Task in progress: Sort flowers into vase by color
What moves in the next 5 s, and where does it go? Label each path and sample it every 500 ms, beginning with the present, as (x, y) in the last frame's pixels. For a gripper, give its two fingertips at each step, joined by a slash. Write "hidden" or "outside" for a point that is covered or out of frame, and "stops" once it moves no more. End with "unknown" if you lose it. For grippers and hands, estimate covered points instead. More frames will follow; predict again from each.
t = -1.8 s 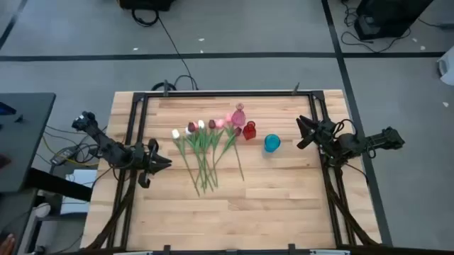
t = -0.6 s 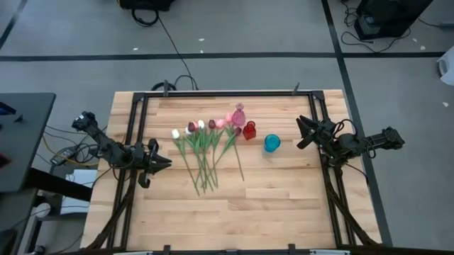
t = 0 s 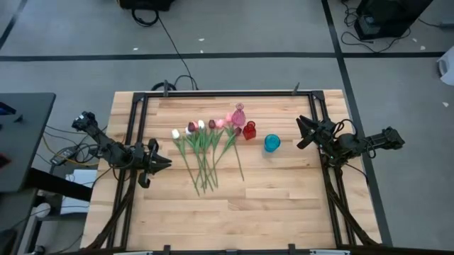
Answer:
robot's left gripper: (172, 163)/(171, 166) (172, 162)/(171, 165) (168, 153)/(167, 157) (168, 140)/(168, 141) (175, 139)/(175, 140) (177, 142)/(177, 143) (180, 152)/(180, 153) (181, 153)/(181, 154) stops
robot's right gripper: (296, 119)/(300, 116) (296, 119)/(300, 116) (298, 117)/(301, 115) (287, 127)/(288, 124) (248, 137)/(250, 132) (222, 148)/(228, 142) (216, 163)/(225, 159) (232, 163)/(240, 160) (237, 161)/(243, 159) (240, 166)/(240, 166) (241, 156)/(242, 155)

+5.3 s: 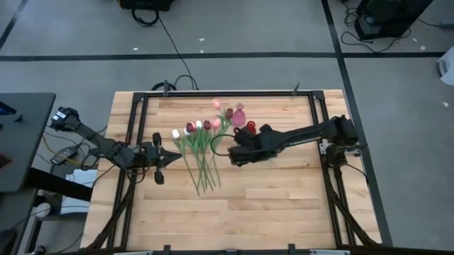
pink tulip: (228, 125) (233, 132) (238, 139) (243, 146) (243, 146) (243, 146) (236, 138) (229, 128) (222, 128) (221, 125) (227, 118)
dark red tulip: (219, 137) (221, 141) (223, 145) (225, 149) (225, 149) (225, 149) (219, 146) (211, 142) (214, 146) (216, 149) (227, 156)
robot's left gripper: (182, 155)/(182, 156) (181, 151)/(181, 152) (188, 156)/(188, 157) (189, 155)/(189, 156) (189, 155)/(189, 156) (189, 155)/(189, 156) (189, 156)/(189, 157) (189, 156)/(189, 157) (199, 148)/(202, 153) (215, 145)/(219, 154) (216, 149)/(217, 149)
robot's right gripper: (247, 142)/(247, 142) (247, 140)/(247, 140) (242, 154)/(244, 151) (242, 148)/(244, 146) (242, 150)/(246, 145) (244, 153)/(247, 149) (245, 153)/(245, 153) (237, 131)/(237, 130) (231, 134)/(231, 134) (230, 125)/(230, 125) (239, 123)/(239, 123)

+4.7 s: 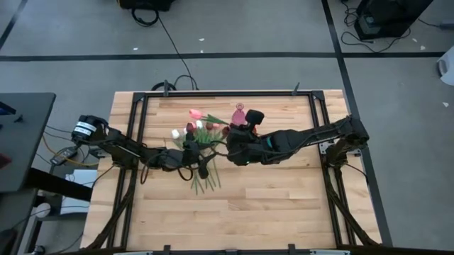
pink tulip: (221, 122) (232, 116) (243, 110) (261, 110) (262, 104) (252, 96) (242, 87) (245, 97) (248, 102) stops
dark red tulip: (215, 149) (235, 161) (250, 170) stops
robot's left gripper: (215, 145)/(218, 153) (216, 148)/(216, 149) (212, 159)/(212, 159) (208, 161)/(208, 161) (202, 155)/(202, 155) (201, 149)/(201, 150) (200, 150)/(200, 151) (199, 151)/(199, 151) (196, 150)/(198, 155) (202, 152)/(205, 157) (199, 151)/(199, 152)
robot's right gripper: (232, 124)/(232, 124) (248, 117)/(248, 117) (250, 119)/(250, 119) (258, 117)/(258, 116) (261, 112)/(262, 112) (248, 95)/(248, 94) (240, 86)/(240, 86) (238, 98)/(240, 96) (260, 112)/(263, 107) (263, 128)/(266, 123) (255, 133)/(258, 128)

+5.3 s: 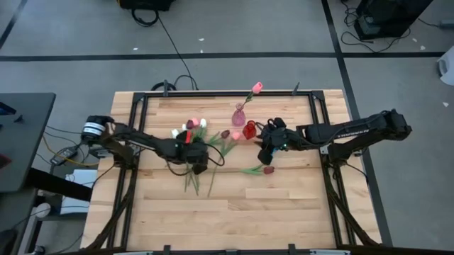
dark red tulip: (211, 148) (225, 145) (228, 144) (229, 143) (229, 143) (238, 136) (255, 116) (259, 111) (260, 111) (261, 111) (254, 121)
robot's left gripper: (199, 149)/(200, 149) (217, 150)/(217, 151) (221, 149)/(222, 149) (222, 149)/(222, 150) (222, 150)/(222, 151) (217, 143)/(218, 154) (208, 143)/(209, 154) (207, 144)/(208, 154) (207, 144)/(208, 154) (207, 143)/(208, 153) (208, 151)/(210, 160)
robot's right gripper: (254, 143)/(256, 138) (237, 154)/(238, 148) (229, 145)/(232, 139) (230, 143)/(232, 137) (231, 139)/(231, 137) (238, 133)/(238, 133) (254, 114)/(255, 113) (259, 109)/(260, 108) (259, 110)/(259, 109) (260, 110)/(260, 109) (256, 119)/(259, 113)

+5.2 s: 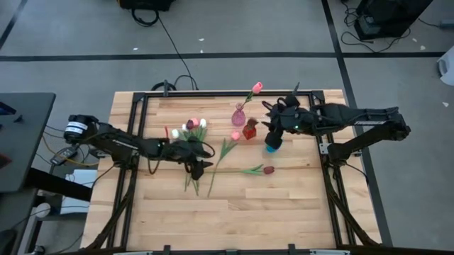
dark red tulip: (250, 171) (250, 171) (250, 171) (253, 167) (245, 159) (241, 151) (243, 151) (255, 145) (269, 123) (268, 111) (262, 112)
robot's left gripper: (211, 155)/(213, 164) (230, 167)/(230, 175) (235, 167)/(235, 172) (237, 168)/(237, 168) (230, 162)/(230, 162) (236, 158)/(236, 159) (237, 158)/(237, 159) (240, 155)/(238, 163) (232, 153)/(230, 163) (225, 151)/(226, 160) (223, 153)/(224, 161)
robot's right gripper: (262, 122)/(266, 115) (274, 116)/(279, 108) (274, 121)/(279, 112) (273, 134)/(277, 125) (258, 153)/(261, 143) (237, 162)/(240, 152) (233, 157)/(235, 149) (242, 151)/(242, 150) (264, 125)/(264, 124) (259, 113)/(260, 112) (257, 111)/(258, 110)

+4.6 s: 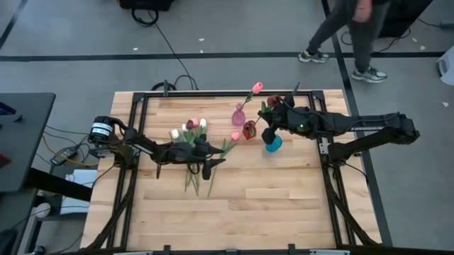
dark red tulip: (267, 110) (261, 113) (256, 116) (252, 120) stops
pink tulip: (223, 156) (223, 156) (223, 156) (223, 156) (223, 156) (224, 155) (223, 156) (225, 156) (233, 158) (244, 156) (250, 153)
robot's left gripper: (224, 152)/(226, 159) (223, 154)/(224, 161) (223, 154)/(224, 162) (216, 160)/(219, 167) (215, 154)/(218, 161) (217, 157)/(220, 163) (217, 157)/(219, 163) (217, 161)/(218, 164) (220, 162)/(220, 162) (232, 159)/(232, 159) (237, 155)/(237, 155)
robot's right gripper: (258, 113)/(259, 112) (258, 109)/(259, 108) (254, 113)/(254, 112) (260, 123)/(262, 120) (272, 127)/(274, 122) (271, 134)/(274, 129) (271, 135)/(274, 130) (267, 142)/(270, 138) (263, 161)/(265, 156) (263, 171)/(264, 165) (264, 166)/(267, 160)

